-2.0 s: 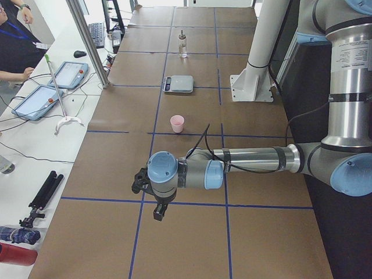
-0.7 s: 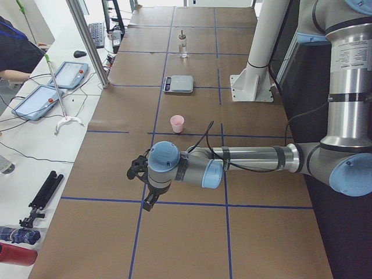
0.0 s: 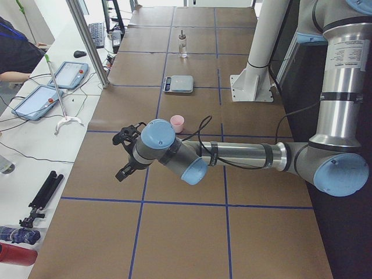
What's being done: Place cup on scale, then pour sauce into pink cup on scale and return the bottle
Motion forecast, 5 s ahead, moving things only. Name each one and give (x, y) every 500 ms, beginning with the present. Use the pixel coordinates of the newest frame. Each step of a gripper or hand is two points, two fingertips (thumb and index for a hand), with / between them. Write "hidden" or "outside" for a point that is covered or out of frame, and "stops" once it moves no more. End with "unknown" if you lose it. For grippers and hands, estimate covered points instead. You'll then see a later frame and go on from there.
pink cup: (177, 124) (177, 124) (177, 124) (177, 124) (177, 124) (177, 119) (178, 109) (177, 98) (174, 85) (171, 74) (172, 76)
left gripper: (117, 177)/(120, 181) (134, 163)/(136, 165) (150, 148)/(153, 149) (166, 135)/(169, 136) (174, 132)/(177, 132) (179, 125)/(183, 125) (179, 113)/(183, 113) (178, 100)/(181, 100) (174, 87)/(177, 87) (171, 75)/(173, 75) (172, 77)/(175, 77)

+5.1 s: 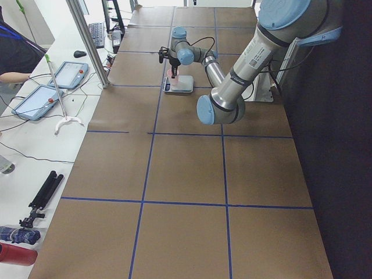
left gripper: (173, 78)/(175, 78) (174, 78)/(176, 78) (175, 78)/(178, 78) (176, 78)/(179, 78) (173, 80)/(176, 80) (170, 81)/(172, 82) (159, 92)/(161, 93) (131, 124)/(135, 127) (121, 164)/(126, 166) (113, 199)/(118, 201) (112, 199)/(118, 201)

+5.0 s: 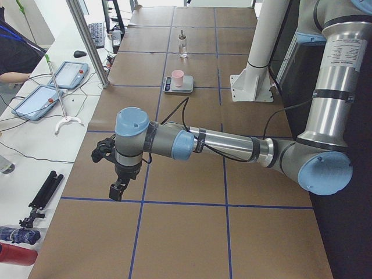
right gripper: outside (176, 10)/(185, 13) (177, 10)/(186, 13) (178, 10)/(186, 12) (180, 10)/(187, 12) (183, 12)/(190, 14) (185, 14)/(191, 17) (185, 17)/(190, 21) (186, 21)/(189, 27) (187, 28)/(189, 34) (188, 34)/(189, 41)

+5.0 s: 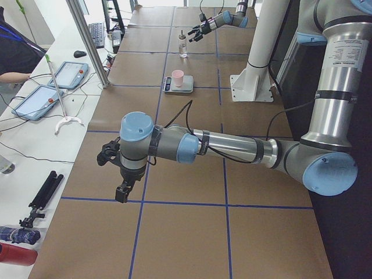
right gripper: (188, 34)/(189, 41) (187, 38)/(189, 45) (187, 42)/(189, 49) (186, 43)/(187, 49) (183, 43)/(184, 50) (181, 43)/(181, 50) (179, 44)/(180, 51) (179, 45)/(180, 52) (178, 45)/(179, 52) stops

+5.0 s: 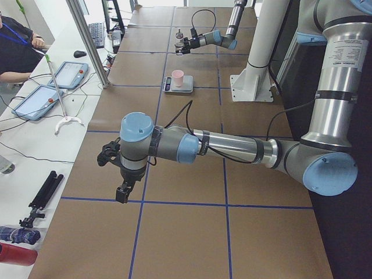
left gripper: (119, 202)/(124, 203) (120, 203)/(125, 205) (122, 207)/(127, 208) (125, 211)/(130, 212) (127, 215)/(133, 216) (128, 217)/(133, 218) (129, 218)/(134, 219) (129, 220)/(134, 221) stops
right gripper: (176, 45)/(177, 52) (174, 48)/(176, 55) (173, 46)/(175, 55) (173, 43)/(174, 54) (173, 41)/(173, 52) (172, 40)/(174, 52) (171, 39)/(174, 52) (170, 37)/(175, 51) (169, 35)/(176, 48) (169, 34)/(176, 45) (169, 33)/(176, 42)
hand on the left: (28, 74)/(30, 77) (33, 67)/(35, 69) (32, 68)/(35, 70) (31, 70)/(33, 72) (30, 73)/(31, 75) stops
hand on the right: (35, 45)/(41, 48) (36, 55)/(40, 58) (38, 56)/(41, 59) stops

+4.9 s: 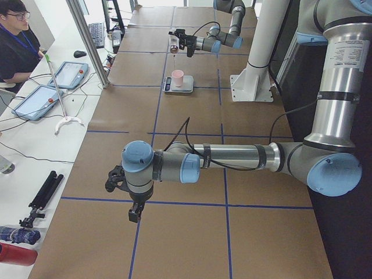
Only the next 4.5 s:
clear glass sauce bottle: (174, 44) (174, 44) (174, 44) (175, 44) (178, 46) (181, 48) (184, 50) (185, 51) (186, 47) (187, 43)
left gripper: (131, 221)/(137, 223) (131, 222)/(137, 223) (131, 222)/(137, 223) (131, 222)/(137, 223) (131, 221)/(136, 222) (130, 221)/(135, 222) (129, 220)/(135, 221) (128, 218)/(133, 219) (127, 217)/(132, 218) (125, 214)/(130, 215)
right gripper: (169, 33)/(176, 42) (169, 33)/(176, 41) (170, 33)/(176, 41) (170, 33)/(176, 41) (173, 37)/(178, 46) (175, 41)/(180, 51) (178, 45)/(181, 56) (180, 49)/(182, 58) (181, 48)/(183, 57) (182, 46)/(184, 53)

